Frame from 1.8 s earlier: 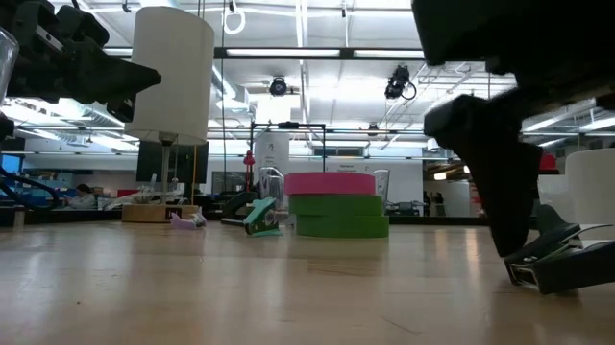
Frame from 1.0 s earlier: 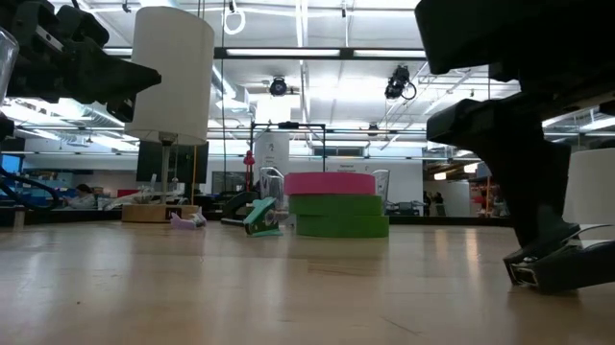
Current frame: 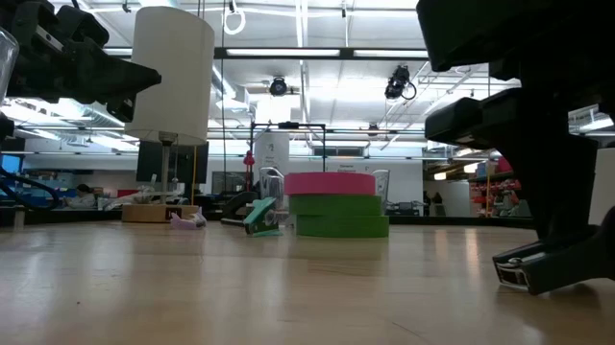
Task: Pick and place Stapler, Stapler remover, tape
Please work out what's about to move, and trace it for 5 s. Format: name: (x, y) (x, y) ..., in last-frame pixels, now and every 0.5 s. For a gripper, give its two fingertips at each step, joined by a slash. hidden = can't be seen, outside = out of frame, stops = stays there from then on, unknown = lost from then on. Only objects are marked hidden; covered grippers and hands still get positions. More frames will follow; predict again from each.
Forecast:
black stapler: (565, 262) (525, 180) (485, 98) (469, 70) (493, 112) (523, 137) (551, 153) (580, 160) hidden hidden hidden
robot's right gripper: outside/(559, 269) (600, 188)/(551, 191) (506, 53)/(480, 70) (486, 74)/(471, 84) (524, 125)/(513, 130) (523, 140)/(517, 144) (580, 151)/(576, 156) outside/(610, 153) outside outside outside

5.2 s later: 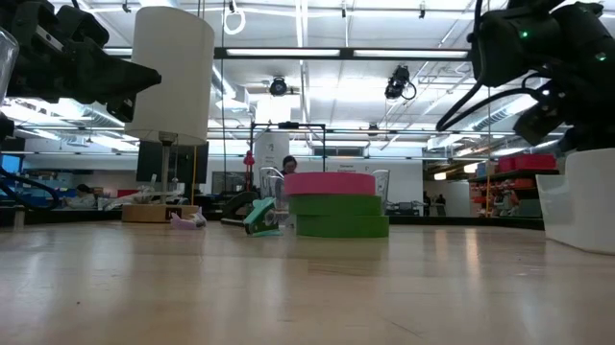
robot's right gripper: outside outside outside outside/(603, 154) (497, 105)/(486, 122) (435, 100)/(432, 106) (427, 101)/(427, 101) (384, 63)/(384, 63) (334, 73)/(334, 73) (348, 120)/(354, 126) (345, 138)/(367, 146)

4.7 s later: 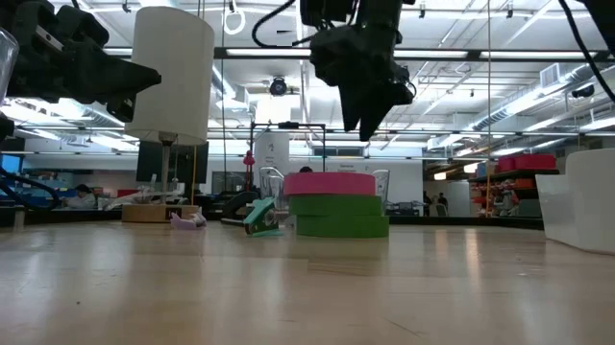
pink tape roll: (330, 184) (330, 184) (330, 184) (330, 184) (330, 184) (332, 183) (331, 170) (327, 118) (343, 61) (346, 41) (333, 13)
robot's right gripper: (349, 134)/(364, 141) (340, 139)/(363, 146) (340, 161)/(362, 165) (332, 178)/(353, 180) (337, 192)/(353, 191) (342, 192)/(347, 192) (342, 188)/(345, 189) (335, 129)/(338, 132) (352, 81)/(355, 85) (353, 68)/(356, 72) (336, 42)/(339, 47)

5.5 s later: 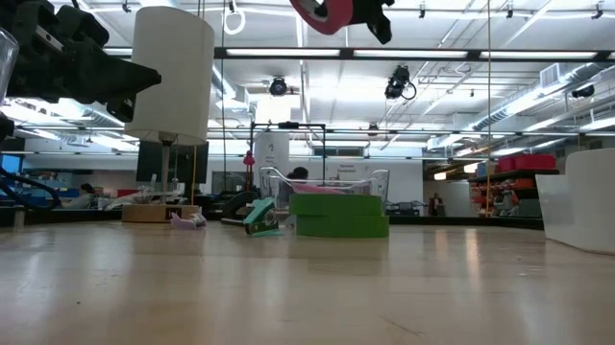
robot's left gripper: (160, 79)/(158, 76) (160, 79)/(158, 76) (152, 4)/(150, 0) outside outside outside outside outside outside outside outside
robot's right gripper: (317, 17)/(319, 23) (313, 11)/(315, 16) (311, 7)/(314, 11) (309, 0)/(311, 5) (309, 1)/(311, 5) outside outside outside outside outside outside

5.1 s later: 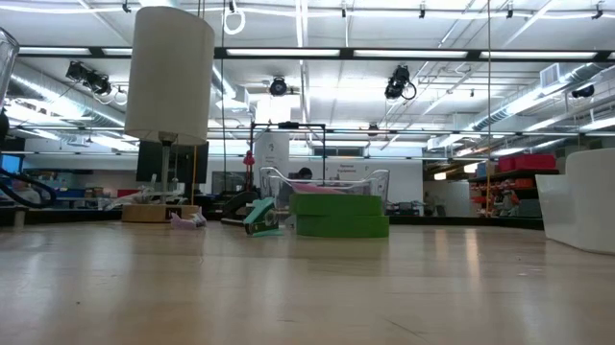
clear plastic bin: (2, 86) (2, 86) (2, 86) (2, 86) (2, 86) (2, 86) (2, 86) (5, 96) (11, 113) (13, 120) (13, 120)

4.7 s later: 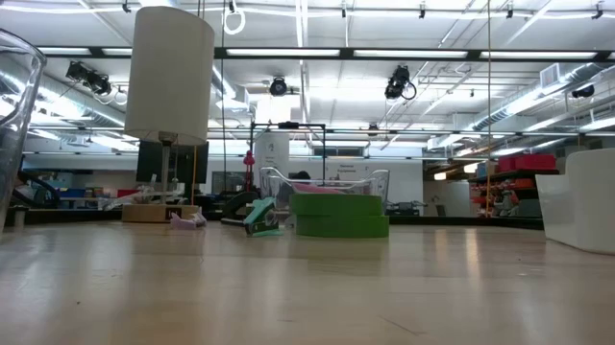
robot's left gripper: outside outside outside outside (230, 12)/outside outside stops
robot's right gripper: outside outside outside (371, 4)/(378, 32) (366, 42)/(363, 64) (352, 95)/(342, 109) (346, 154)/(328, 161) (340, 185)/(327, 190) (333, 197)/(327, 199) (347, 220)/(342, 219) (342, 217)/(339, 218)

